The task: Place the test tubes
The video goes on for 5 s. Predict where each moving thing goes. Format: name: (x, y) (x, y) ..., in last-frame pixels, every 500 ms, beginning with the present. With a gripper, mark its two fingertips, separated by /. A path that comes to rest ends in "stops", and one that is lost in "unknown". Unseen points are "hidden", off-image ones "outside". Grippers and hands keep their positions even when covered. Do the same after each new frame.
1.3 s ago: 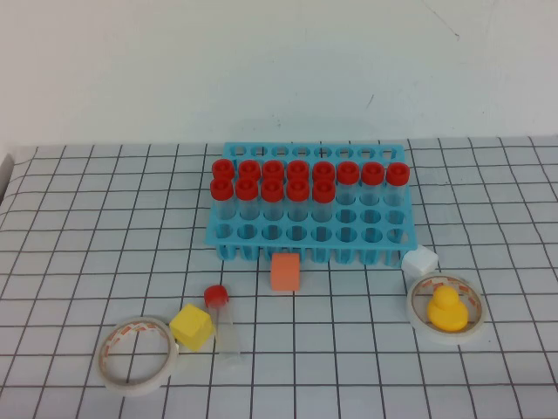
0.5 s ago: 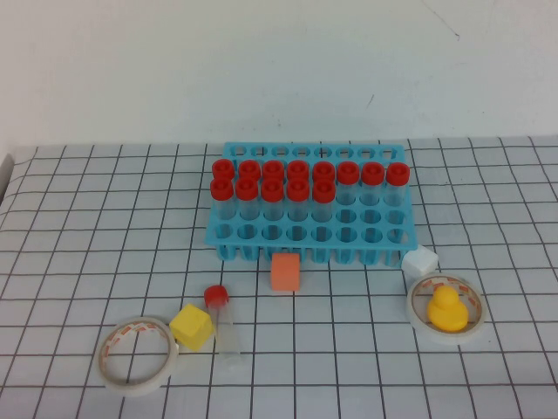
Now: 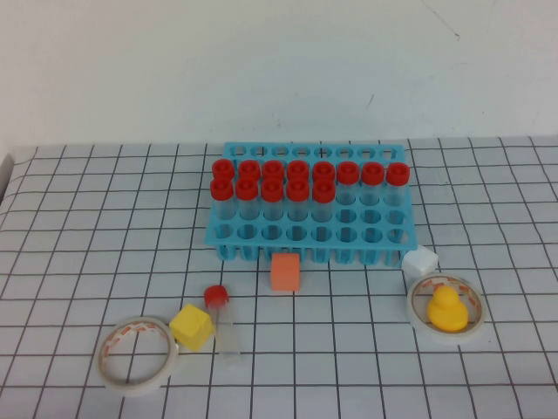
clear test tube with red cap: (223, 326) (223, 326) (223, 326) (223, 326) (223, 326) hidden hidden (235, 319) (244, 337) (281, 312) (332, 249)
left gripper: outside outside outside (25, 370)/(35, 374) (97, 337)/(116, 345) (166, 335)/(201, 342) (210, 335)/(248, 340) (216, 333)/(240, 337) (222, 360)/(242, 369) (258, 342)/(282, 355) (314, 284)/(344, 299)

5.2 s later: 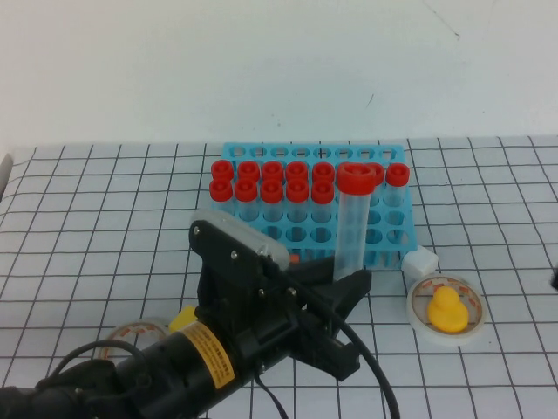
clear test tube with red cap: (352, 224) (355, 221) (357, 217) (359, 214) (371, 200) (376, 194) (374, 195) (380, 185) (425, 130) (349, 127) (350, 168)
left gripper: (337, 261)/(369, 276) (339, 259)/(374, 275) (342, 257)/(379, 274) (345, 255)/(384, 272) (206, 308)/(226, 319) (89, 352)/(102, 360) (49, 368)/(62, 375) stops
right gripper: (552, 283)/(556, 272) (475, 252)/(484, 238) (399, 221)/(411, 203) (323, 189)/(338, 168) (336, 175)/(349, 162) (341, 169)/(354, 160) (338, 171)/(352, 161) (345, 162)/(358, 151) (398, 103)/(406, 91) (325, 100)/(357, 89) (330, 145)/(361, 140)

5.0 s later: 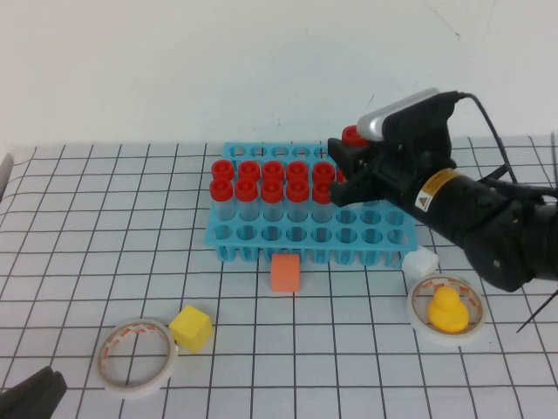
clear test tube with red cap: (350, 168) (351, 175) (351, 183) (348, 185) (349, 186) (349, 191) (348, 198) (348, 201) stops
right gripper: (330, 145)/(361, 140) (333, 154)/(362, 149) (335, 162)/(363, 159) (329, 165)/(358, 162) (331, 165)/(360, 162) (331, 168)/(361, 165) (330, 172)/(363, 169) (423, 169)/(445, 159) (516, 166)/(528, 149) outside outside

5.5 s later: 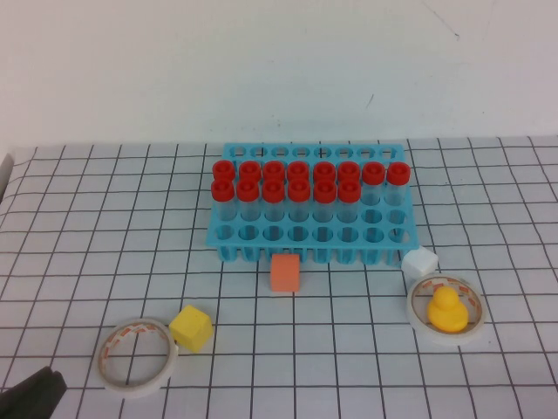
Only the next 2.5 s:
left gripper: (49, 368)/(62, 375) (49, 368)/(62, 375) (49, 368)/(62, 375) (53, 381)/(66, 388) outside outside

